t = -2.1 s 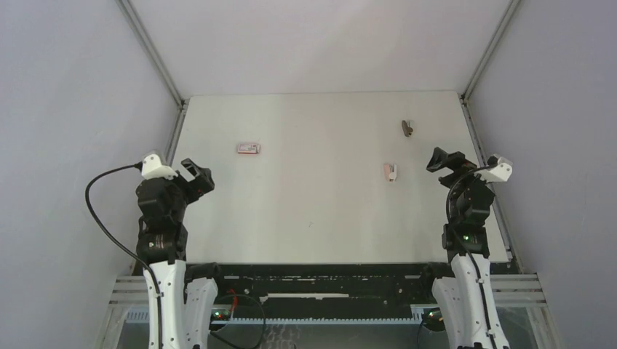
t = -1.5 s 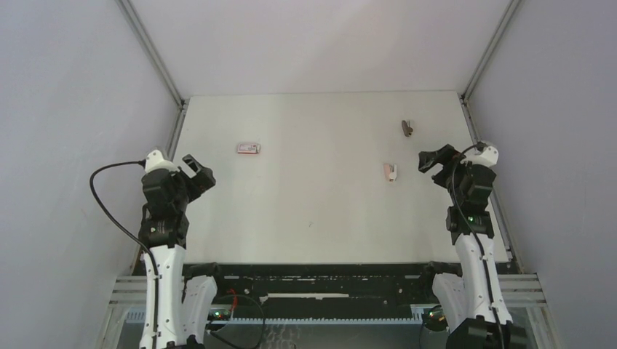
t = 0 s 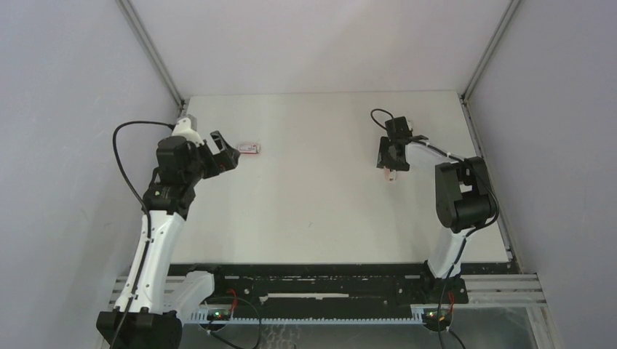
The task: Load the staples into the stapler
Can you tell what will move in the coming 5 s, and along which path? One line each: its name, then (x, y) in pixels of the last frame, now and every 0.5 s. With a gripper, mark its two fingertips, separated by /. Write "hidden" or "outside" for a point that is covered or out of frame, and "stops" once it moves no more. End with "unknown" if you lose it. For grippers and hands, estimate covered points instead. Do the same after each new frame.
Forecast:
pink and white stapler: (390, 172) (388, 173) (367, 177) (344, 179) (338, 176) (340, 174) (341, 174) (323, 176) (306, 194) (312, 209) (312, 211)
robot's left gripper: (212, 160)/(238, 152) (216, 162)/(242, 155) (287, 175)/(310, 179) (313, 175)/(333, 179) (324, 186)/(340, 188) (335, 180)/(346, 182) (342, 180)/(347, 181) (319, 184)/(325, 186) (299, 198)/(304, 204) (306, 210)/(309, 218) (307, 212)/(310, 220)
robot's right gripper: (383, 167)/(397, 169) (390, 168)/(391, 168) (367, 165)/(370, 166) (340, 171)/(343, 172) (335, 172)/(338, 172) (338, 169)/(342, 170) (341, 169)/(345, 169) (357, 161)/(375, 164) (349, 189)/(360, 189) (324, 210)/(329, 211) (322, 208)/(324, 209)

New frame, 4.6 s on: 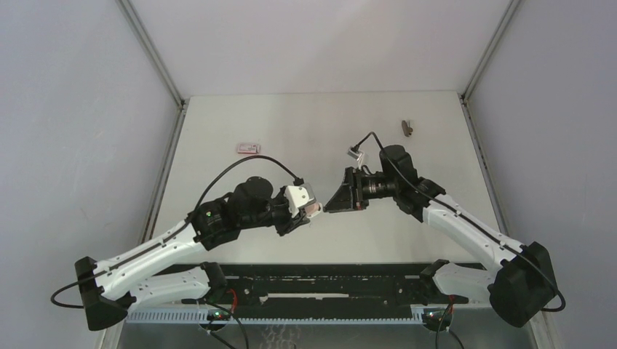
pink and white stapler: (312, 210) (311, 211) (310, 211) (316, 208) (326, 199) stops
robot's left gripper: (307, 211)/(310, 219) (307, 212)/(310, 220) (306, 212)/(309, 220) (299, 200)/(313, 227) (303, 185)/(327, 192) (308, 191)/(332, 192) (313, 190)/(331, 191) (318, 190)/(329, 191) (319, 190)/(329, 190) (320, 189)/(329, 190) (311, 190)/(319, 190)
robot's right gripper: (324, 209)/(328, 210) (321, 209)/(322, 209) (318, 210)/(319, 210) (322, 207)/(322, 207) (334, 197)/(334, 197) (335, 195)/(336, 195) (335, 196)/(335, 196) (335, 196)/(335, 196) (335, 195)/(336, 195) (336, 195)/(336, 195) (340, 196)/(341, 196)

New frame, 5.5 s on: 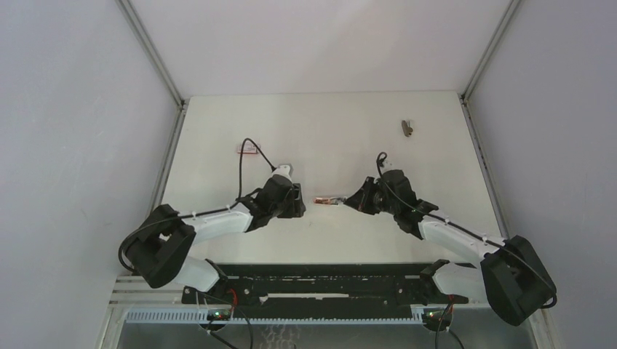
pink and white stapler: (330, 201) (327, 213) (326, 220) (334, 217) stops
brown stapler: (407, 127) (407, 127) (407, 127) (407, 127) (407, 127) (407, 127) (407, 127) (405, 131) (374, 144) (337, 166) (328, 180)
robot's left gripper: (290, 207)/(304, 207) (262, 190)/(284, 187) (252, 191)/(275, 187) (251, 192)/(274, 189) (223, 159)/(248, 155) (206, 165)/(235, 162) (204, 166)/(234, 163) (204, 166)/(233, 162) (250, 160)/(274, 158) (290, 164)/(309, 165) (312, 177)/(330, 179)
robot's right gripper: (345, 202)/(346, 203) (343, 216)/(343, 216) (344, 216)/(347, 218) (354, 211)/(361, 215) (391, 149)/(405, 155) (409, 132)/(425, 136) (402, 129)/(417, 132) (408, 128)/(410, 128) (382, 131)/(387, 131) (338, 181)/(343, 179) (325, 185)/(329, 182)

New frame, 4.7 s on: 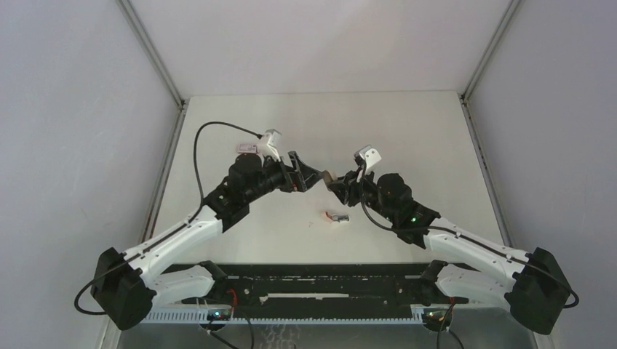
brown stapler: (329, 179) (327, 180) (324, 182) (321, 190) (322, 215) (317, 213) (313, 212) (316, 208) (322, 200) (331, 192) (333, 191)
robot's left gripper: (304, 172)/(323, 174) (316, 178)/(329, 179) (323, 178)/(326, 179) (319, 186)/(322, 190) (324, 212)/(325, 217) (318, 209)/(321, 215) (315, 207)/(319, 213) (314, 208)/(317, 214) (302, 181)/(324, 196) (306, 184)/(324, 184) (317, 191)/(332, 190)
robot's right gripper: (330, 183)/(334, 180) (324, 185)/(329, 182) (323, 188)/(334, 180) (340, 189)/(350, 175) (328, 208)/(329, 196) (324, 199)/(332, 195) (319, 206)/(327, 204) (320, 207)/(320, 207) (330, 196)/(330, 196) (338, 188)/(340, 188) (339, 188)/(340, 188)

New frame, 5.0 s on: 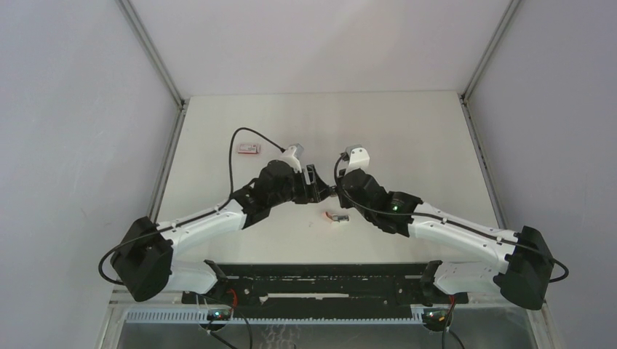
brown stapler: (333, 191) (331, 189) (330, 187) (341, 181) (361, 186) (371, 200) (367, 209) (363, 215) stops
robot's left gripper: (317, 191)/(332, 190) (329, 190)/(331, 189) (328, 188)/(328, 188) (331, 182)/(331, 182) (313, 182)/(328, 183) (250, 162)/(273, 163) (234, 165)/(259, 166) (230, 165)/(256, 165) (230, 165)/(255, 165) (232, 164)/(256, 162) (230, 177)/(251, 163)
robot's right gripper: (339, 188)/(340, 188) (339, 188)/(340, 188) (343, 185)/(344, 184) (360, 178)/(361, 178) (378, 181)/(379, 181) (388, 200)/(389, 200) (387, 204)/(388, 204) (378, 208)/(379, 208) (375, 207)/(381, 208) (376, 203)/(392, 205) (380, 190)/(398, 192)

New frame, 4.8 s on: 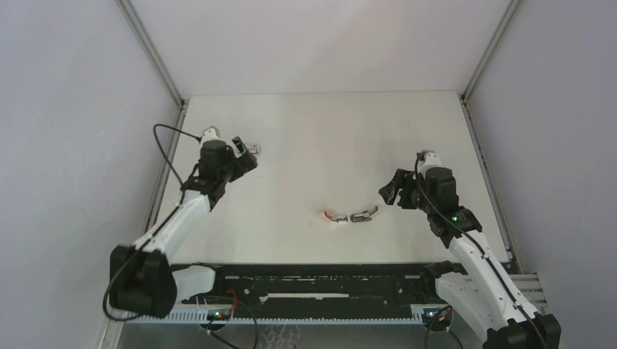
red and white staple box: (248, 148) (248, 148) (248, 148) (248, 148) (251, 147) (260, 152) (270, 157) (299, 180) (297, 180) hidden (327, 196)
robot's left gripper: (231, 170)/(253, 158) (234, 165)/(253, 150) (242, 152)/(260, 138) (243, 154)/(261, 141) (245, 148)/(263, 137) (250, 145)/(261, 140) (266, 153)/(276, 152) (297, 176)/(309, 183) (297, 176)/(305, 181) (311, 181)/(319, 189) (317, 192)/(323, 203)
robot's right gripper: (381, 190)/(398, 192) (378, 189)/(395, 190) (377, 188)/(393, 190) (376, 189)/(391, 190) (375, 189)/(390, 190) (375, 189)/(388, 190) (374, 189)/(387, 190) (371, 191)/(384, 192) (372, 190)/(384, 191) (360, 179)/(371, 180) (340, 194)/(348, 194)

